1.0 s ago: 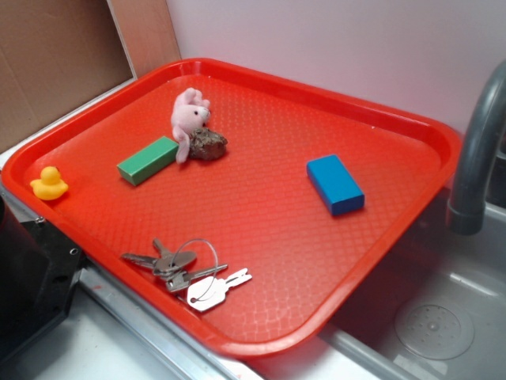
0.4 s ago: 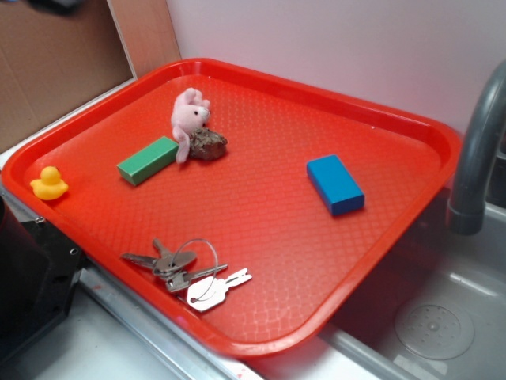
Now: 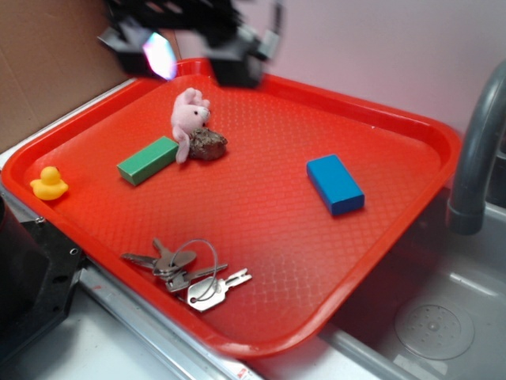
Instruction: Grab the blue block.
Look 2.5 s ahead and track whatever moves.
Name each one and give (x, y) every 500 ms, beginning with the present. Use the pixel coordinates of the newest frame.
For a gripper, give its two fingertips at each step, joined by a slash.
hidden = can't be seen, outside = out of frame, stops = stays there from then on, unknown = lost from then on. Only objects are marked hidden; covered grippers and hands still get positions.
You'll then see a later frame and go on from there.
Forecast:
blue block: (335, 184) (335, 184) (335, 184) (335, 184) (314, 178) (268, 162)
black robot gripper: (153, 70)/(232, 81) (194, 111)/(274, 127) (236, 128)/(315, 147) (291, 163)/(365, 176) (281, 167)/(348, 177) (246, 150)/(300, 160)

